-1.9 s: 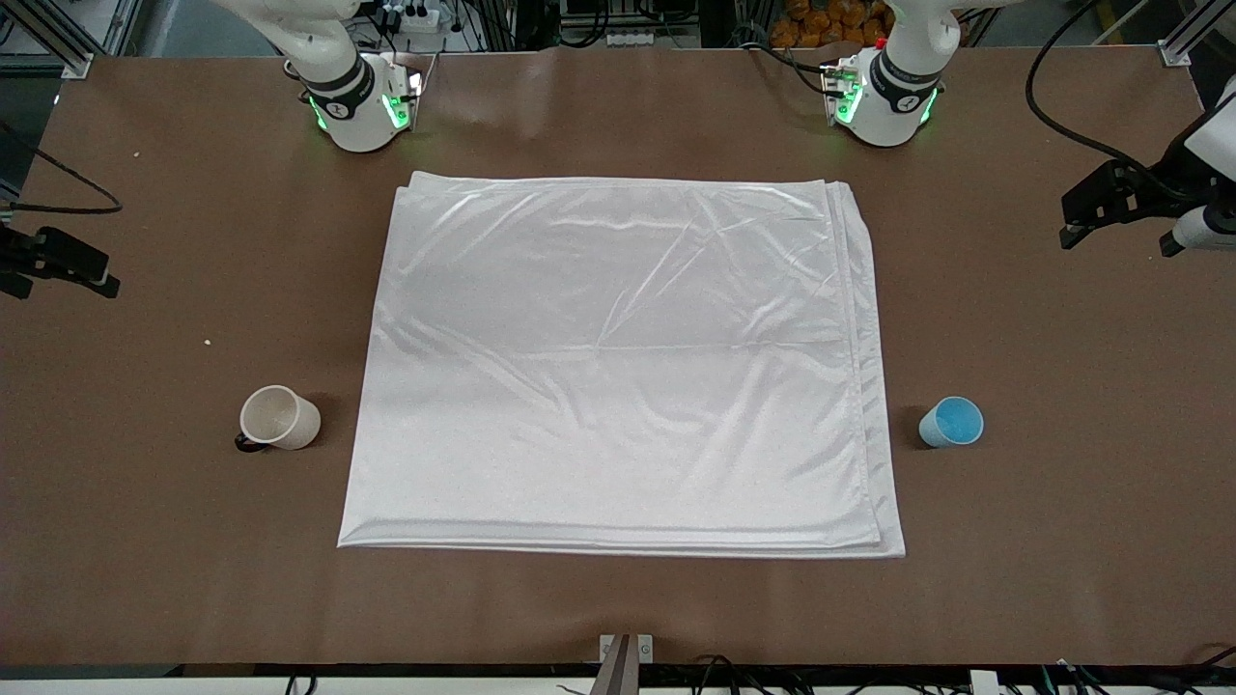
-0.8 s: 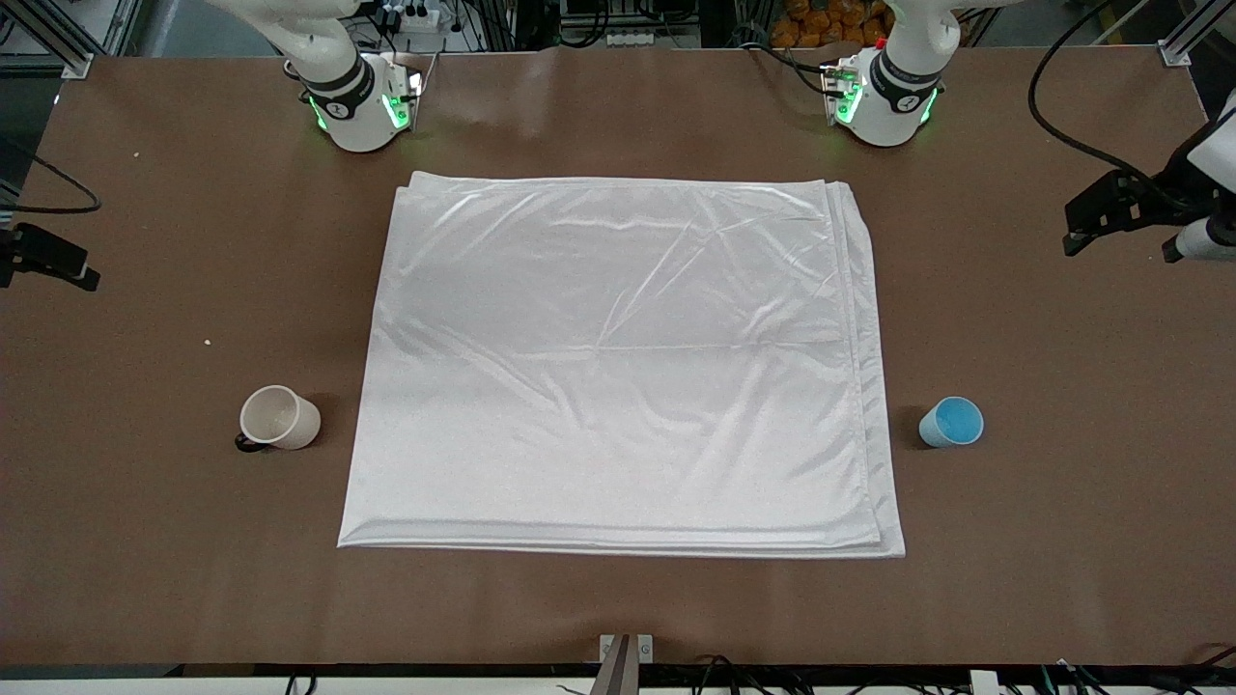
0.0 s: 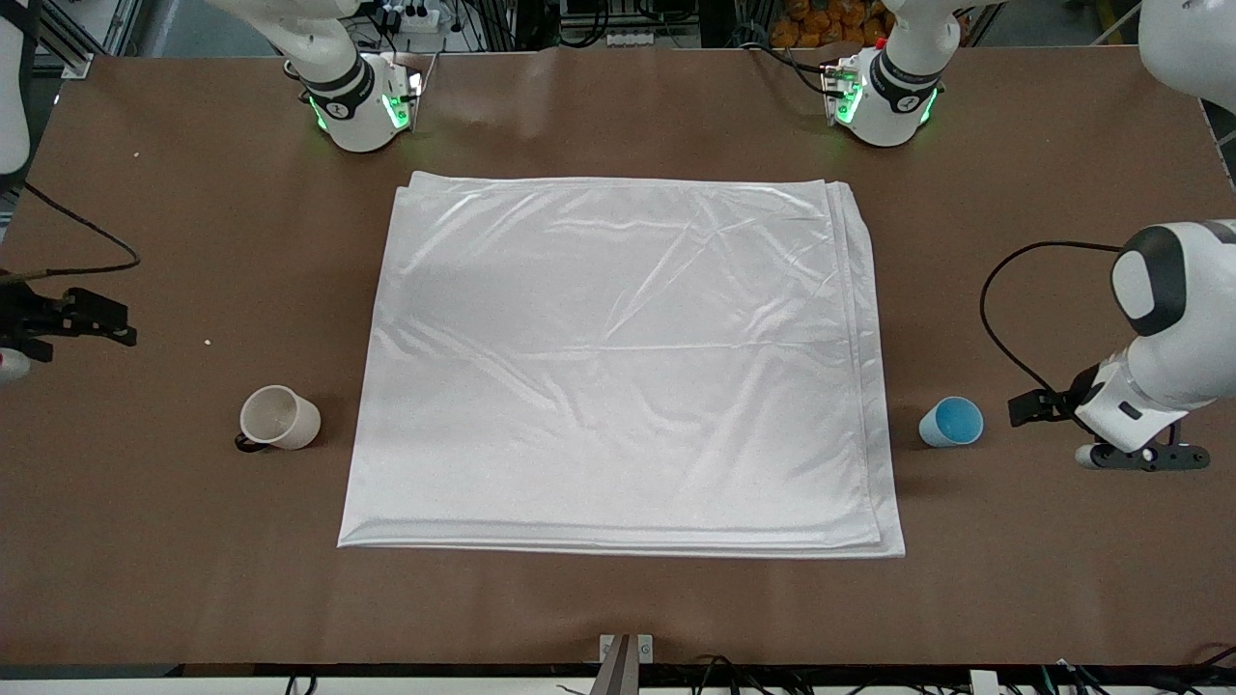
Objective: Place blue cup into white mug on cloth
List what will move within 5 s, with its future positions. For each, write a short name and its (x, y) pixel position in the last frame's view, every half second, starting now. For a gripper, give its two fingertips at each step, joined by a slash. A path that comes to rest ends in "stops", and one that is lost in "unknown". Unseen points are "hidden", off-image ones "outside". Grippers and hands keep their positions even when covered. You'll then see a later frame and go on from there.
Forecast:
white mug with black handle: (278, 419) (278, 419) (278, 419) (278, 419) (278, 419) (278, 419) (278, 419) (280, 420) (286, 416) (354, 403) (496, 382)
blue cup: (950, 421) (950, 421) (950, 421) (950, 420) (950, 418) (950, 417) (951, 422) (960, 420) (969, 411) (974, 399) (974, 386)
left gripper: (133, 346)/(135, 330) (182, 376)/(172, 359) (191, 396)/(178, 380) (186, 479)/(204, 418) (206, 490)/(210, 445) (235, 488)/(232, 448) (254, 475)/(251, 441) (258, 462)/(254, 441) (261, 452)/(255, 439) (323, 437)/(319, 425) (459, 407)/(457, 396)
right gripper: (1014, 425)/(1010, 405) (960, 421)/(958, 405) (950, 423)/(948, 407) (947, 423)/(945, 410) (951, 424)/(949, 411) (952, 425)/(950, 411) (953, 428)/(951, 415) (963, 425)/(961, 411) (974, 414)/(972, 401) (980, 400)/(978, 387) (982, 385)/(980, 371)

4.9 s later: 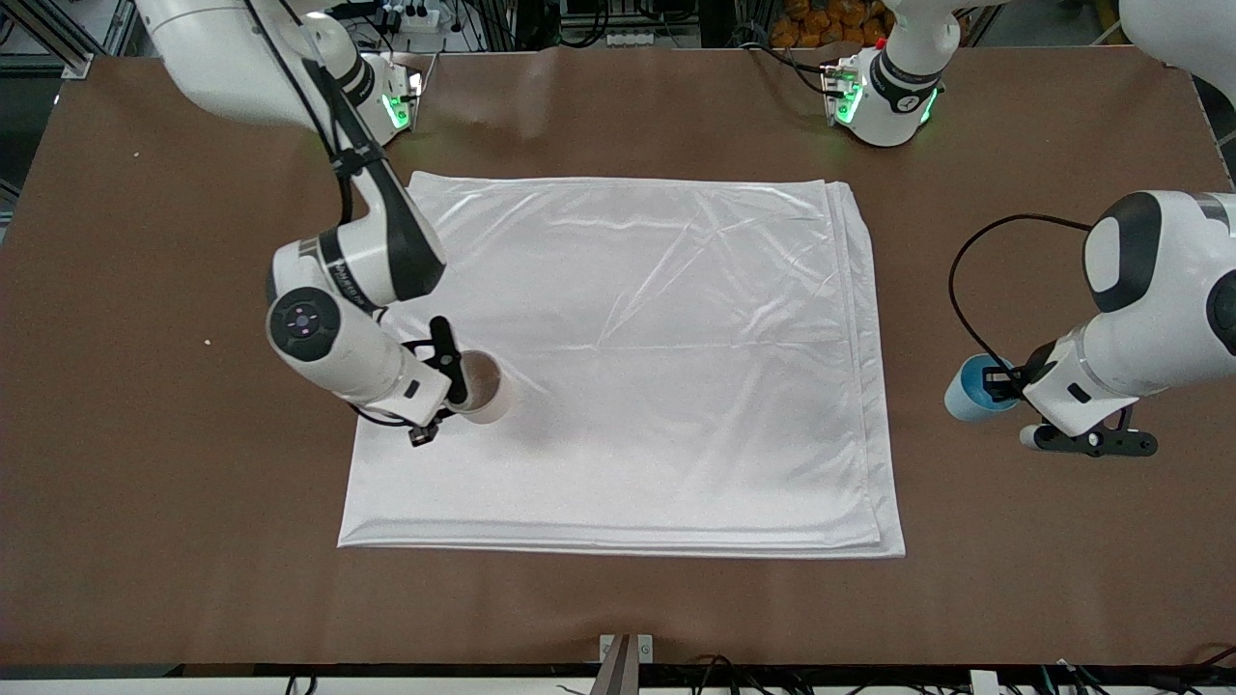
white mug with black handle: (477, 388) (574, 359) (595, 355) stops
blue cup: (977, 388) (962, 380) (964, 378) (943, 374) (835, 342) (690, 308) (648, 311) (633, 323) (618, 336) (603, 348) (598, 353)
left gripper: (438, 415)/(436, 404) (543, 376)/(541, 365) (562, 369)/(560, 359) (564, 377)/(562, 359) (499, 403)/(496, 378) (273, 468)/(260, 447) (205, 451)/(191, 431) (185, 412)/(173, 390) (166, 373)/(156, 349) (147, 334)/(138, 308) (140, 320)/(132, 291)
right gripper: (985, 386)/(983, 373) (970, 378)/(968, 365) (970, 375)/(968, 361) (944, 370)/(942, 356) (834, 338)/(832, 324) (687, 307)/(685, 295) (643, 312)/(642, 300) (627, 326)/(626, 314) (610, 340)/(610, 327) (594, 354)/(594, 340) (604, 361)/(598, 343)

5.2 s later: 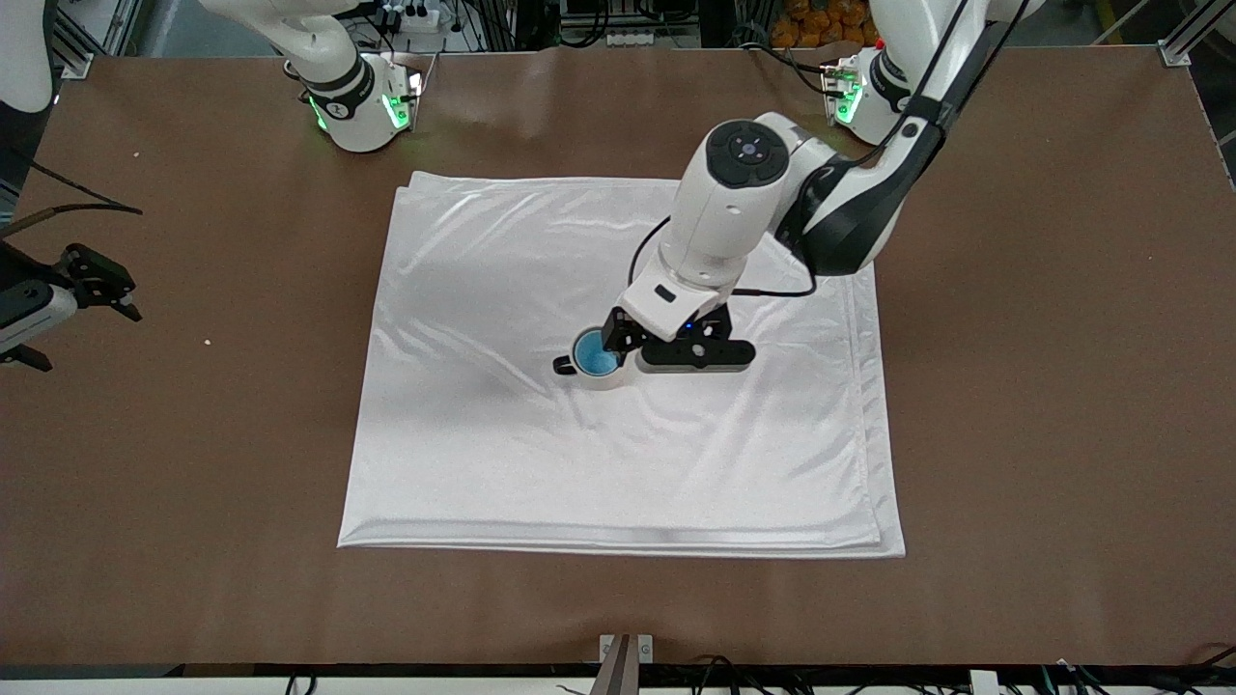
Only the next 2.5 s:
right gripper: (616, 363)/(605, 342) (744, 347)/(728, 320) (847, 336)/(835, 307) (928, 318)/(918, 290) (1009, 301)/(1001, 274) (1026, 297)/(1018, 270)

